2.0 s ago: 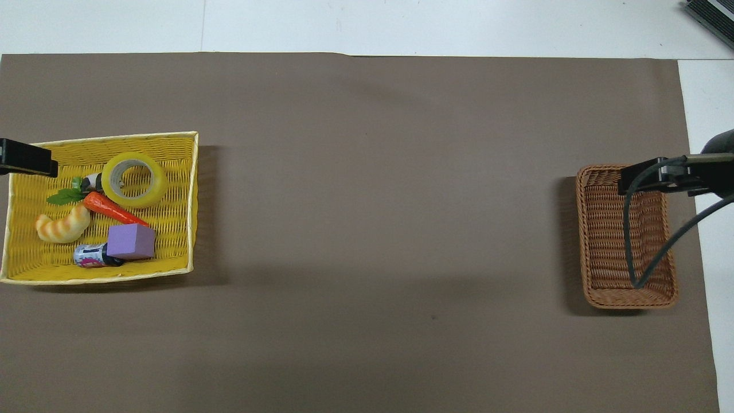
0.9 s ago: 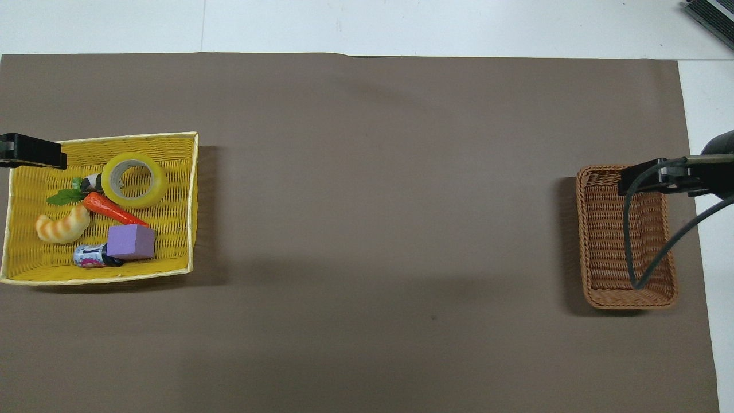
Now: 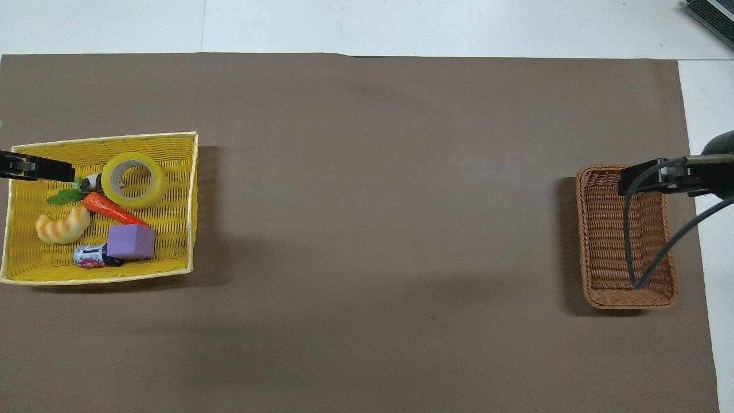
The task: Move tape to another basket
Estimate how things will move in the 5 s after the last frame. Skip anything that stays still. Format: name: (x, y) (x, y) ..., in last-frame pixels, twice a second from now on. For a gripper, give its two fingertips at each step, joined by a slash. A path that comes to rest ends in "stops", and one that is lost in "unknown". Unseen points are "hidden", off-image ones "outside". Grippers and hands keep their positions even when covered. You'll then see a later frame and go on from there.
yellow tape roll: (134, 180) (134, 180) (134, 180) (134, 180) (134, 180) (133, 176) (144, 168) (180, 163) (236, 168) (290, 181) (320, 195)
robot's left gripper: (66, 172)/(7, 167) (84, 173)/(30, 166) (116, 171)/(68, 165) (126, 171)/(81, 165) (129, 178)/(87, 171) (115, 176)/(103, 174) (106, 154)/(95, 152) (139, 152)/(128, 150) (221, 165)/(210, 164) (266, 177)/(256, 177) (300, 194)/(289, 194)
robot's right gripper: (696, 190)/(627, 188) (696, 190)/(627, 188) (696, 190)/(627, 188) (696, 190)/(627, 188) (696, 190)/(627, 188) (696, 190)/(627, 188) (696, 190)/(627, 188) (698, 190)/(629, 188) (712, 192)/(643, 188) (712, 192)/(643, 188) (715, 208)/(645, 210)

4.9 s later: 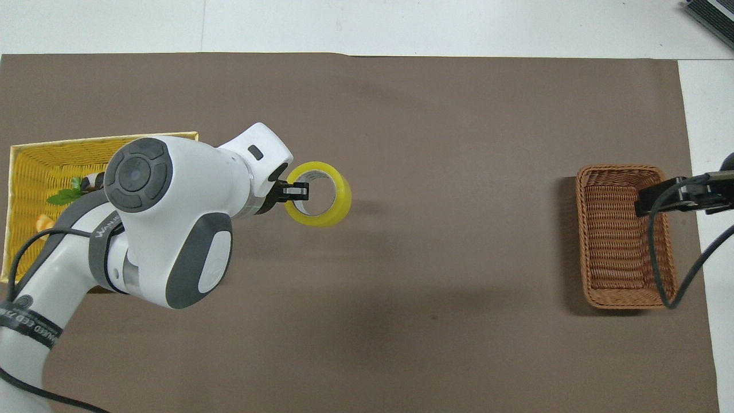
yellow tape roll: (318, 194) (331, 201) (339, 204) (339, 204) (340, 204) (344, 206) (353, 212) (355, 208) stops
robot's left gripper: (296, 192)/(285, 192) (308, 198)/(298, 198) (318, 200)/(307, 200) (317, 200)/(307, 200) (317, 200)/(307, 200) (322, 203)/(312, 202) (332, 208)/(322, 208) (334, 204)/(324, 204) stops
robot's right gripper: (715, 208)/(645, 209) (668, 229)/(608, 233) (594, 245)/(548, 249) (485, 249)/(449, 252) (422, 227)/(390, 221) (409, 209)/(377, 200) (399, 207)/(368, 200) (400, 205)/(372, 202) (397, 206)/(374, 206) (387, 206)/(378, 206) (380, 207)/(380, 207)

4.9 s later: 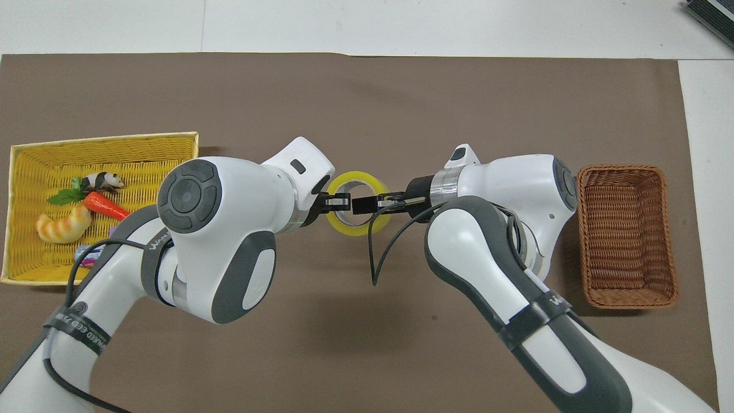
yellow tape roll: (358, 204) (354, 213) (360, 211) (378, 214) (438, 217) (503, 220) (576, 224) (628, 229) (629, 236) (627, 238) (636, 242)
robot's left gripper: (336, 201)/(326, 201) (336, 188)/(294, 191) (263, 170)/(214, 171) (162, 148)/(105, 142) (69, 155)/(3, 145) (41, 163)/outside (49, 164)/outside (46, 166)/outside stops
robot's right gripper: (381, 207)/(381, 207) (377, 211)/(377, 211) (383, 210)/(383, 210) (397, 212)/(397, 212) (444, 215)/(444, 215) (524, 218)/(524, 218) (612, 224)/(612, 224) (656, 227)/(656, 227) (660, 235)/(649, 240) (684, 230)/(646, 247) (688, 222)/(649, 240)

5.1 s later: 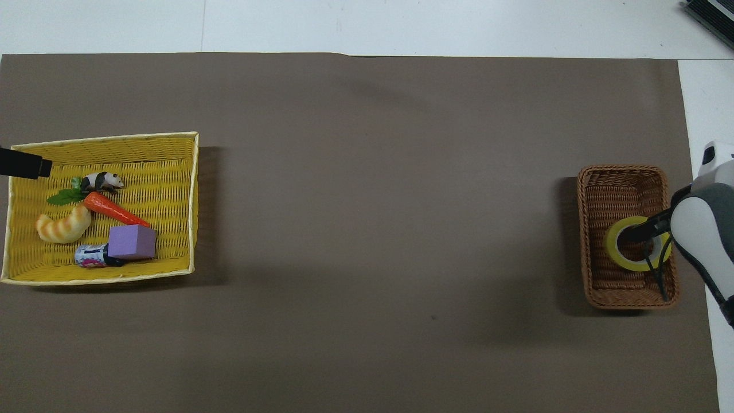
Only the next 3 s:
robot's right gripper: (688, 222)/(649, 240) (676, 187)/(631, 204) (670, 188)/(612, 193) (702, 198)/(637, 194) (701, 194)/(635, 190) (707, 202)/(638, 197) (706, 202)/(638, 198)

